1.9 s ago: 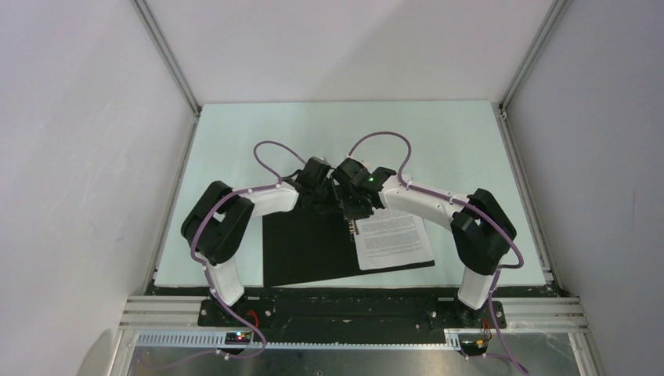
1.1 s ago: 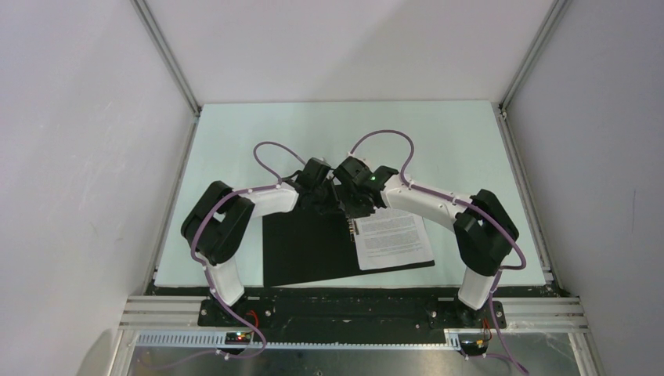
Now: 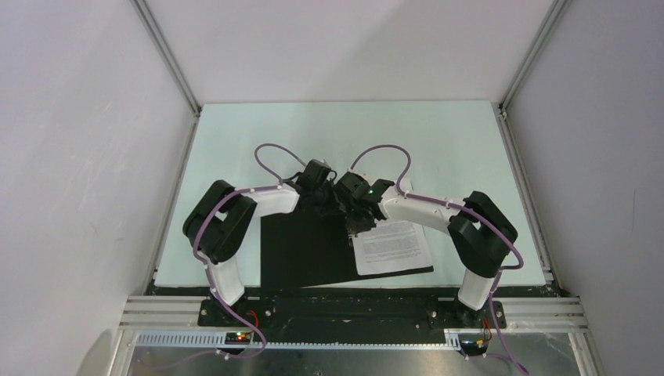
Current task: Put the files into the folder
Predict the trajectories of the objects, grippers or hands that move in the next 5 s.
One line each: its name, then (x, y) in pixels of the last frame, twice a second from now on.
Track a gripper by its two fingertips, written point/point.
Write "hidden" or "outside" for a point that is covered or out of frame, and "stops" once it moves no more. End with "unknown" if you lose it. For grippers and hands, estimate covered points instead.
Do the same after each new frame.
robot's right gripper: (353, 230)/(356, 230) (354, 220)/(358, 220) (345, 216)/(350, 215) (347, 221)/(351, 221) (346, 223)/(350, 222) (346, 223)/(350, 222) (345, 222)/(349, 221) (345, 223)/(349, 222) (345, 224)/(348, 224) (348, 230)/(350, 230) (350, 236)/(352, 236)

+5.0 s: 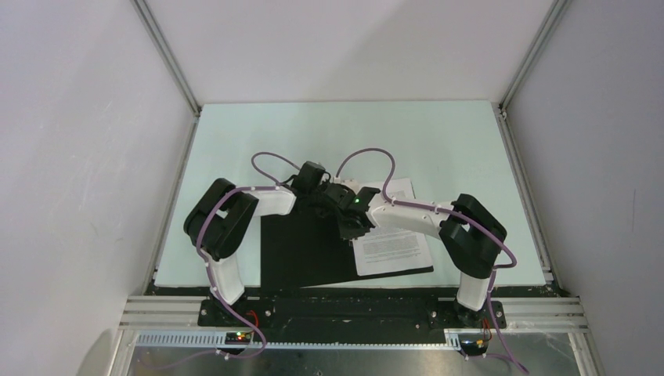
robot's right gripper: (350, 236)/(352, 236) (351, 239)/(353, 239) (351, 241)/(353, 241) (351, 241)/(352, 241) (349, 241)/(352, 241) (349, 242)/(352, 240) (346, 242)/(352, 240) (347, 229)/(354, 228) (351, 223)/(358, 222) (346, 223)/(353, 223) (347, 228)/(352, 227)

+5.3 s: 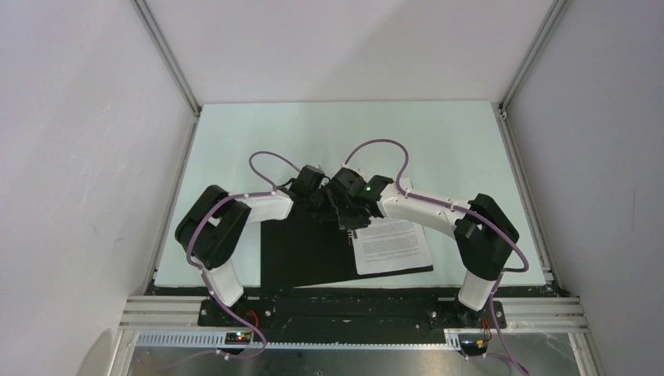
robot's left gripper: (341, 217)/(344, 215) (341, 217)/(344, 215) (340, 216)/(344, 215) (340, 216)/(343, 214) (340, 215)/(343, 214) (340, 215)/(343, 214) (340, 215)/(343, 214) (340, 215)/(343, 214) (340, 215)/(343, 213) (340, 215)/(343, 213) (326, 200)/(338, 193)
robot's right gripper: (343, 227)/(351, 227) (347, 222)/(353, 222) (346, 220)/(350, 220) (349, 224)/(351, 223) (349, 227)/(350, 227) (351, 235)/(352, 235) (352, 239)/(353, 239) (353, 241)/(353, 241) (352, 242)/(352, 242) (351, 241)/(351, 241) (346, 231)/(357, 230)

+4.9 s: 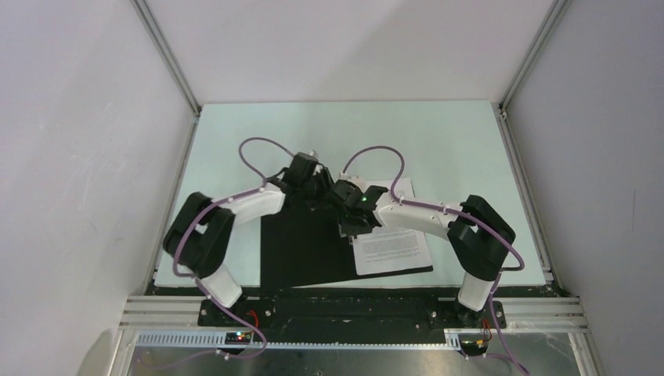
red folder with black interior: (341, 235) (341, 233) (342, 226) (345, 222) (345, 222) (349, 222) (352, 222) (351, 222) (351, 221) (355, 212) (355, 203)
white printed paper sheets: (387, 226) (387, 225) (387, 218) (390, 215) (390, 215) (394, 216) (396, 216) (396, 215) (395, 214) (399, 203) (401, 198)
robot's left gripper: (332, 204)/(343, 199) (258, 215)/(275, 203) (254, 235)/(272, 220) (257, 233)/(278, 217) (253, 232)/(274, 216) (252, 230)/(273, 214) (252, 230)/(273, 214) (252, 230)/(273, 214) (251, 231)/(272, 214) (258, 226)/(277, 210) (269, 215)/(286, 199)
robot's right gripper: (346, 233)/(358, 231) (347, 228)/(355, 226) (352, 221)/(359, 219) (355, 217)/(360, 217) (351, 218)/(352, 218) (354, 217)/(356, 217) (355, 215)/(359, 214) (358, 215)/(362, 214) (359, 215)/(359, 215) (361, 203)/(361, 203) (364, 193)/(364, 193)

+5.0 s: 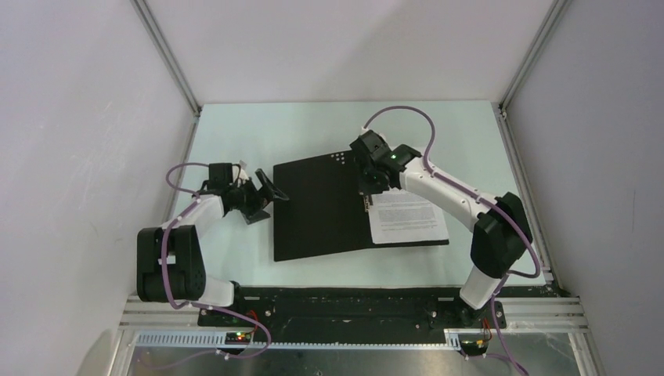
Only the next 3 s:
red folder with black interior: (355, 203) (348, 200) (331, 213) (338, 217) (344, 220) (350, 222) (354, 223)
white printed paper sheets: (402, 197) (398, 198) (370, 215) (354, 220) hidden hidden hidden
robot's left gripper: (270, 214)/(287, 198) (288, 202)/(300, 188) (283, 194)/(297, 184) (292, 191)/(309, 183) (321, 187)/(340, 182) (348, 192)/(366, 186) (344, 205)/(363, 199)
robot's right gripper: (365, 192)/(365, 192) (361, 192)/(361, 192) (332, 214)/(332, 214) (306, 211)/(315, 213) (372, 181)/(382, 187) (415, 184)/(425, 191) (409, 194)/(421, 201)

